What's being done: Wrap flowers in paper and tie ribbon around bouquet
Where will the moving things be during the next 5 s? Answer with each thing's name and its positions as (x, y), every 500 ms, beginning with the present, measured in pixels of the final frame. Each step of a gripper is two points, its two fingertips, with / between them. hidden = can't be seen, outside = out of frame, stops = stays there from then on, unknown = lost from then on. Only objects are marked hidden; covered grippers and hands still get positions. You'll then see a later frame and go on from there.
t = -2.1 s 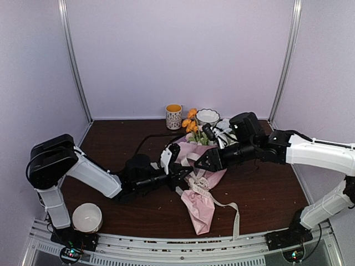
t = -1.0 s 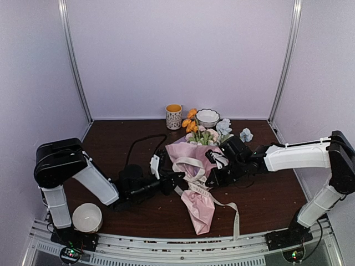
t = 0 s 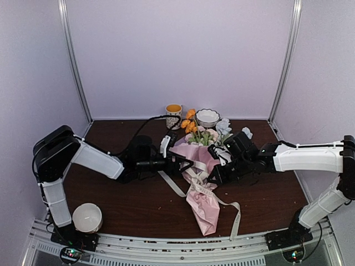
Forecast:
cream printed ribbon: (200, 188) (201, 190) (201, 190) (203, 191) (205, 192) stops
robot's left gripper: (185, 159)/(193, 164) (180, 175)/(180, 175) (171, 183)/(174, 185) (184, 167)/(188, 184) (199, 171)/(199, 190) (203, 175)/(203, 192) (205, 183)/(204, 187) (204, 180)/(201, 195) (204, 180)/(203, 193) (204, 182)/(204, 186) (203, 180)/(204, 185)
robot's right gripper: (208, 180)/(208, 180) (210, 179)/(210, 179) (211, 180)/(211, 180) (208, 181)/(208, 181) (208, 182)/(209, 182) (208, 182)/(208, 182) (208, 182)/(208, 182) (211, 183)/(211, 183) (211, 184)/(211, 184) (210, 184)/(214, 184) (223, 192)/(229, 191)

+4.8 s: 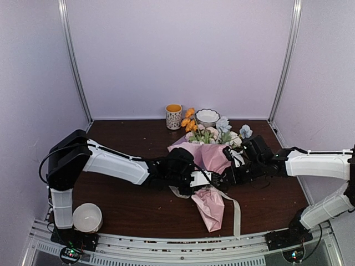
cream printed ribbon: (207, 191) (207, 191) (207, 190) (204, 188) (203, 188) (203, 188) (202, 188) stops
robot's left gripper: (204, 180)/(204, 185) (203, 180)/(204, 185) (203, 179)/(203, 186) (201, 178)/(202, 186) (204, 178)/(205, 181) (202, 172)/(202, 174) (202, 173)/(202, 174) (202, 172)/(202, 174) (202, 173)/(202, 175) (202, 175)/(202, 177) (199, 173)/(201, 181)
robot's right gripper: (217, 182)/(223, 181) (226, 199)/(234, 197) (229, 201)/(230, 200) (221, 193)/(221, 193) (215, 203)/(215, 203) (216, 204)/(222, 200) (220, 192)/(225, 190) (218, 194)/(220, 193) (207, 196)/(207, 196) (203, 185)/(203, 185) (204, 179)/(204, 179)

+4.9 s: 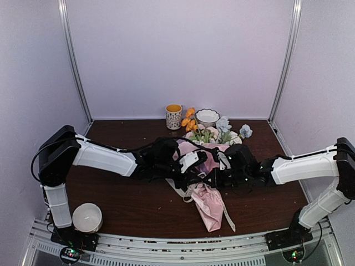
robot's right gripper: (204, 180)/(204, 180) (204, 177)/(204, 177) (202, 176)/(205, 176) (209, 168)/(216, 169) (207, 179)/(208, 179) (208, 180)/(208, 180) (207, 180)/(207, 180) (204, 181)/(204, 181) (213, 169)/(218, 169) (207, 176)/(209, 176) (203, 177)/(207, 178)

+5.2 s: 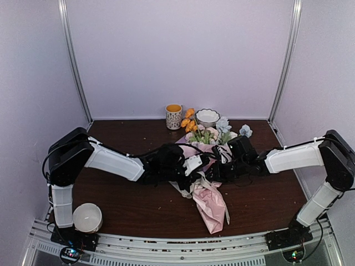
robot's left gripper: (201, 176)/(201, 177) (199, 171)/(202, 178) (195, 170)/(199, 186) (181, 179)/(186, 195) (181, 188)/(188, 205) (184, 196)/(185, 200) (182, 195)/(183, 198) (175, 181)/(185, 198) (184, 190)/(188, 201) (184, 196)/(184, 197) (175, 199)/(175, 199)
robot's right gripper: (203, 177)/(206, 178) (205, 176)/(206, 176) (207, 174)/(207, 174) (207, 174)/(207, 174) (207, 174)/(208, 175) (208, 175)/(208, 175) (208, 175)/(208, 175) (208, 176)/(208, 176) (209, 178)/(209, 178) (214, 176)/(214, 176) (223, 181)/(223, 181)

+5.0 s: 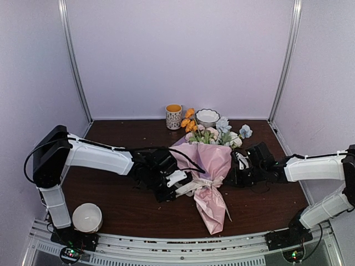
robot's left gripper: (174, 199)/(174, 199) (169, 198)/(169, 198) (171, 198)/(171, 198) (173, 198)/(174, 201) (162, 180)/(171, 200) (163, 173)/(172, 186) (167, 186)/(175, 206) (170, 191)/(175, 204) (172, 190)/(178, 205) (175, 197)/(175, 197) (171, 175)/(171, 175)
robot's right gripper: (223, 182)/(224, 182) (231, 186)/(231, 186) (235, 187)/(236, 187) (218, 180)/(225, 179) (205, 193)/(212, 191) (209, 194)/(209, 194) (209, 199)/(209, 199) (218, 196)/(227, 194) (217, 178)/(228, 180) (221, 184)/(221, 184) (230, 199)/(230, 199)

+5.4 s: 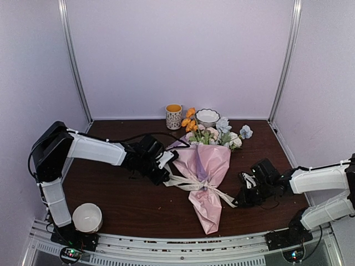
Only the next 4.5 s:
robot's left gripper: (168, 179)/(168, 179) (166, 184)/(166, 184) (163, 175)/(170, 184) (188, 170)/(192, 177) (186, 176)/(193, 178) (192, 176)/(192, 176) (188, 177)/(189, 178) (182, 179)/(182, 179) (173, 196)/(173, 196) (170, 203)/(174, 214)
robot's right gripper: (233, 203)/(233, 204) (234, 203)/(234, 203) (233, 202)/(236, 202) (232, 199)/(236, 199) (232, 199)/(236, 199) (233, 199)/(236, 199) (232, 199)/(237, 199) (232, 196)/(237, 196) (226, 193)/(234, 193) (227, 182)/(237, 181)

